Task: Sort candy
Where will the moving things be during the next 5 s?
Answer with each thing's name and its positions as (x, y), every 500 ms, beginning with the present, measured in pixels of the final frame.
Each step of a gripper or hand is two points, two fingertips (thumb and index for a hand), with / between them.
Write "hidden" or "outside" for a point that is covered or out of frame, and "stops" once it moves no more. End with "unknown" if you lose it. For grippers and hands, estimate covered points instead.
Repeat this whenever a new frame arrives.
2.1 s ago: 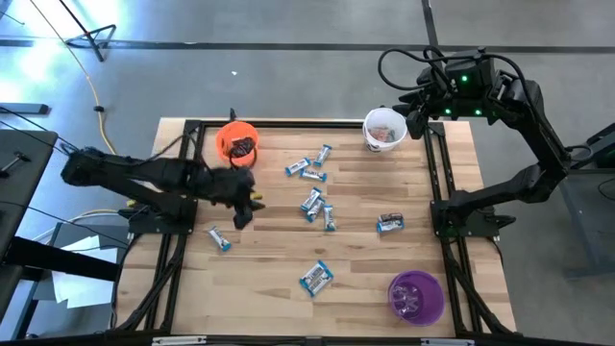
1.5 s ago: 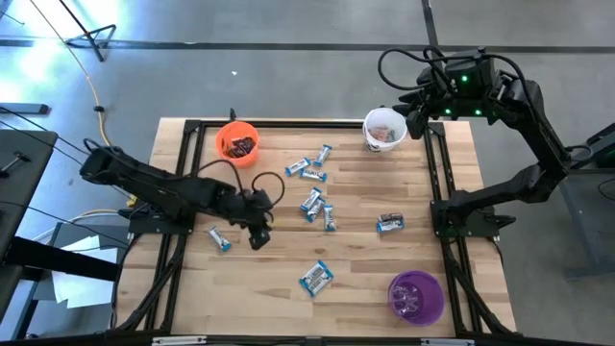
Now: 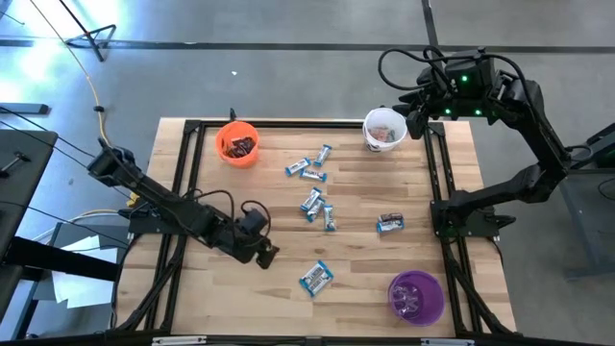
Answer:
robot's left gripper: (269, 243)/(277, 250) (287, 251)/(295, 258) (293, 242)/(300, 250) (298, 208)/(306, 217) (288, 165)/(296, 176) (272, 143)/(280, 156) (255, 142)/(264, 154) (253, 138)/(262, 150) (250, 135)/(260, 147) stops
robot's right gripper: (393, 109)/(399, 101) (393, 109)/(399, 101) (387, 104)/(392, 97) (381, 94)/(388, 91) (385, 99)/(393, 98) (368, 122)/(374, 122) (366, 126)/(372, 122) (367, 123)/(373, 119) (371, 118)/(378, 114) (371, 123)/(378, 118) (385, 170)/(391, 166)

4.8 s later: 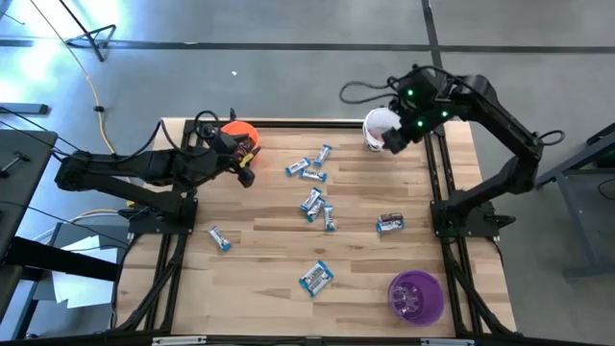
robot's left gripper: (250, 136)/(260, 147) (244, 142)/(255, 152) stops
robot's right gripper: (383, 148)/(389, 144) (401, 207)/(404, 199) (399, 204)/(400, 195) (401, 213)/(402, 205) (398, 217)/(399, 208) (397, 219)/(398, 210) (399, 220)/(400, 212) (389, 217)/(390, 208) (390, 217)/(390, 215) (389, 214)/(389, 214) (361, 191)/(361, 191)

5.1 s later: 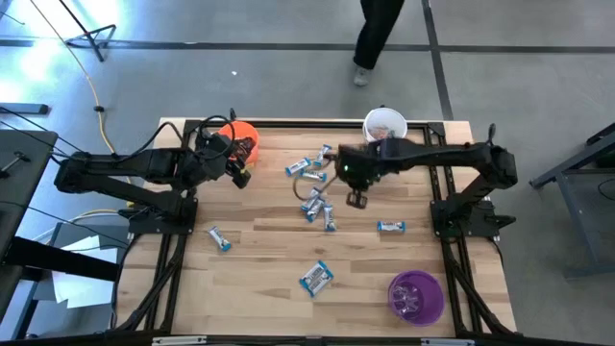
brown wrapped chocolate bar: hidden hidden (321, 126) (312, 126) (299, 128) (294, 128) (294, 128) (293, 129) (290, 127) hidden hidden
hand on the left: outside outside (282, 39)/(270, 47) outside outside outside outside outside (413, 9)/(405, 12) (458, 7)/(451, 9) (440, 31)/(430, 36)
robot's left gripper: (240, 142)/(250, 152) (254, 129)/(264, 140) (283, 128)/(291, 140) (294, 131)/(302, 142) (296, 129)/(303, 140) (295, 125)/(302, 136) (299, 130)/(300, 131) (299, 131)/(299, 131) (294, 121)/(294, 121) (250, 111)/(250, 111) (222, 130)/(225, 132)
robot's right gripper: (352, 185)/(352, 185) (336, 142)/(336, 142) (324, 134)/(325, 133) (315, 135)/(315, 135) (305, 137)/(305, 137) (296, 140)/(296, 140) (296, 141)/(296, 141) (294, 147)/(298, 138) (298, 148)/(305, 131) (331, 137)/(342, 123) (346, 136)/(358, 124)

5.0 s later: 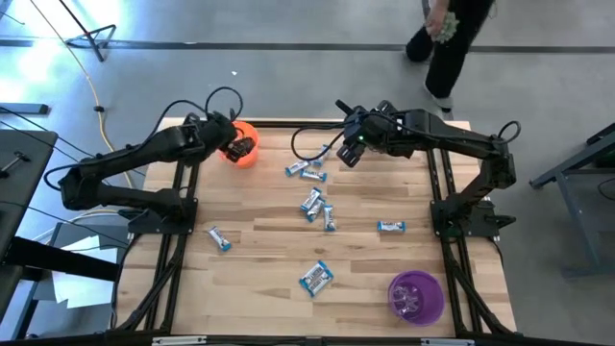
blue and white candy bar: (390, 226) (390, 226) (390, 226) (390, 226) (390, 226) hidden hidden hidden hidden (378, 234) (395, 289)
hand on the left: (440, 31)/(430, 36) (571, 21)/(563, 31) outside outside outside outside outside outside outside outside outside
robot's left gripper: (222, 130)/(225, 132) (245, 149)/(252, 154) (275, 171)/(278, 178) (276, 183)/(280, 190) (275, 180)/(280, 187) (275, 173)/(280, 179) (275, 172)/(280, 179) (277, 171)/(282, 178) (278, 175)/(282, 181) (278, 175)/(283, 181) (279, 180)/(284, 186)
robot's right gripper: (346, 136)/(358, 124) (344, 153)/(355, 141) (373, 197)/(379, 183) (406, 226)/(409, 211) (398, 232)/(401, 218) (392, 230)/(396, 217) (391, 226)/(393, 220) (391, 226)/(391, 226) (380, 224)/(380, 224) (376, 233)/(376, 233) (400, 308)/(400, 308)

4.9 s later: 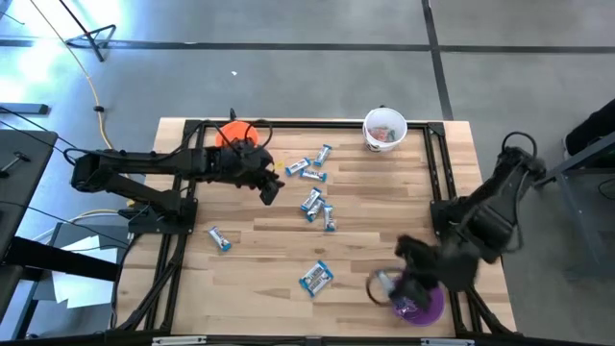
blue and white candy bar: (390, 287) (415, 295) (429, 289) (432, 287) hidden hidden (412, 306) stops
robot's left gripper: (279, 178)/(284, 184) (278, 174)/(283, 180) (276, 165)/(282, 171) (280, 165)/(285, 171) (281, 170)/(286, 176) (280, 169)/(286, 174) (272, 173)/(277, 180) (254, 174)/(259, 182) (252, 165)/(255, 174) (250, 162)/(254, 171) (250, 161)/(254, 169)
robot's right gripper: (392, 293)/(392, 293) (422, 310)/(423, 310) (434, 303)/(435, 303) (434, 307)/(443, 302) (430, 301)/(437, 294) (398, 243)/(404, 234) (351, 220)/(358, 215) (334, 221)/(341, 222) (329, 226)/(337, 226) (329, 217)/(337, 215) (324, 225)/(331, 223)

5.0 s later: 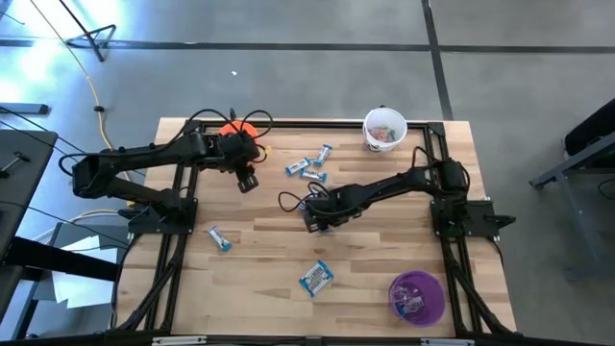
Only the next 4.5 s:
blue and white candy bar: (327, 218) (325, 219) (325, 224) hidden (364, 280) hidden hidden hidden hidden (409, 295)
robot's left gripper: (250, 161)/(254, 169) (250, 161)/(254, 169) (249, 161)/(254, 169) (250, 162)/(254, 171) (253, 163)/(258, 170) (264, 167)/(269, 173) (272, 176)/(277, 182) (272, 176)/(277, 183) (272, 177)/(276, 184) (258, 185)/(261, 193)
robot's right gripper: (324, 225)/(331, 223) (328, 223)/(330, 222) (326, 227)/(326, 227) (342, 235)/(342, 235) (374, 294)/(374, 294) (413, 313)/(413, 313) (425, 298)/(428, 297) (410, 305)/(420, 300) (358, 275)/(365, 269) (329, 276)/(335, 270)

